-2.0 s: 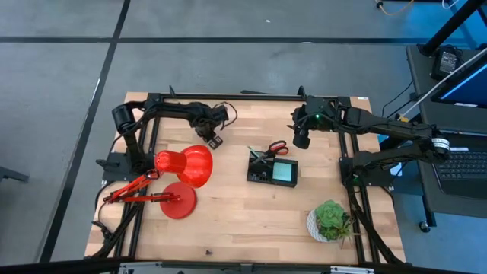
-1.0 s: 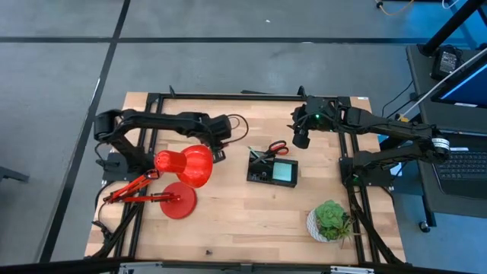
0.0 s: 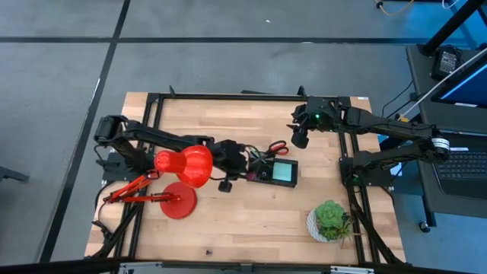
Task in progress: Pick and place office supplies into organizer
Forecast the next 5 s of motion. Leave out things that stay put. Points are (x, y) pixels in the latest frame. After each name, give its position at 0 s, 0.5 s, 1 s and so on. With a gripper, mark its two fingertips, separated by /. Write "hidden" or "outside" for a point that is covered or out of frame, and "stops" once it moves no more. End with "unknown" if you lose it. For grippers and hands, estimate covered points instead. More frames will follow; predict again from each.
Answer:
robot's left gripper: (249, 174)/(248, 178) (255, 170)/(255, 173) (255, 170)/(255, 174) (254, 168)/(253, 175) (241, 181)/(238, 188) (230, 196)/(226, 202) (227, 202)/(223, 207) (221, 208)/(216, 212) (214, 221)/(209, 226) (212, 228)/(207, 232) (217, 217)/(213, 222)
robot's right gripper: (287, 125)/(292, 115) (288, 126)/(292, 115) (288, 126)/(292, 115) (288, 126)/(292, 116) (288, 126)/(293, 116) (289, 122)/(295, 112) (290, 118)/(296, 109) (289, 116)/(295, 107) (289, 116)/(295, 107) (289, 115)/(295, 108) (284, 120)/(290, 111)

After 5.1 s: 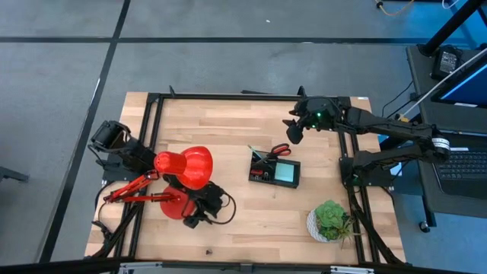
robot's left gripper: (216, 219)/(212, 224) (218, 223)/(214, 228) (216, 231)/(209, 238) (217, 241)/(208, 249) (219, 248)/(209, 255) (218, 250)/(208, 258) (219, 252)/(209, 259) (218, 251)/(208, 258) (218, 250)/(209, 257) (217, 248)/(210, 254) (213, 248)/(206, 254)

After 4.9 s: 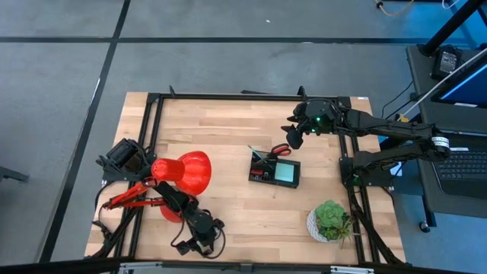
small black binder clip: (208, 252) (208, 252) (208, 251) (210, 250) (217, 244) (223, 237) (226, 233) (228, 230) (228, 231) (228, 229) (236, 214)
robot's left gripper: (213, 248)/(206, 254) (213, 247)/(206, 253) (211, 245)/(207, 248) (211, 245)/(207, 248) (217, 241)/(213, 244) (226, 229)/(223, 233) (232, 217)/(231, 218) (231, 222)/(225, 228) (231, 226)/(225, 232) (231, 226)/(228, 230) (235, 219)/(234, 221)

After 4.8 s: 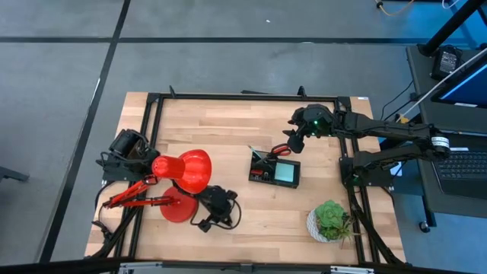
small black binder clip: (231, 225) (245, 196) (254, 184) (260, 175) stops
robot's left gripper: (232, 224)/(231, 225) (246, 197)/(245, 198) (257, 175)/(257, 177) (259, 171)/(259, 173) (259, 171)/(258, 174) (260, 172)/(259, 174) (260, 171)/(259, 176) (255, 161)/(254, 167) (229, 129)/(229, 134) (208, 122)/(210, 127) (196, 119)/(198, 123)
robot's right gripper: (283, 132)/(288, 123) (283, 132)/(288, 122) (283, 132)/(288, 122) (283, 132)/(288, 122) (283, 132)/(288, 122) (284, 132)/(288, 122) (284, 132)/(288, 122) (284, 132)/(288, 122) (284, 124)/(289, 114) (302, 125)/(307, 115) (313, 129)/(318, 119)

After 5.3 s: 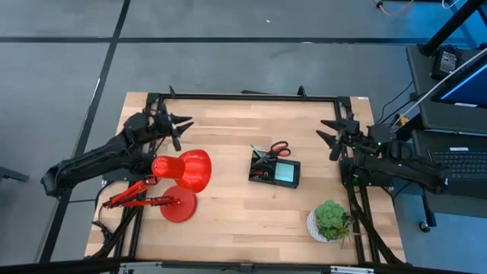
robot's left gripper: (192, 118)/(194, 122) (184, 119)/(186, 123) (178, 118)/(180, 121) (184, 122)/(186, 125) stops
robot's right gripper: (316, 131)/(321, 121) (318, 132)/(323, 123) (318, 132)/(322, 123) (316, 133)/(321, 123) (308, 135)/(313, 126) stops

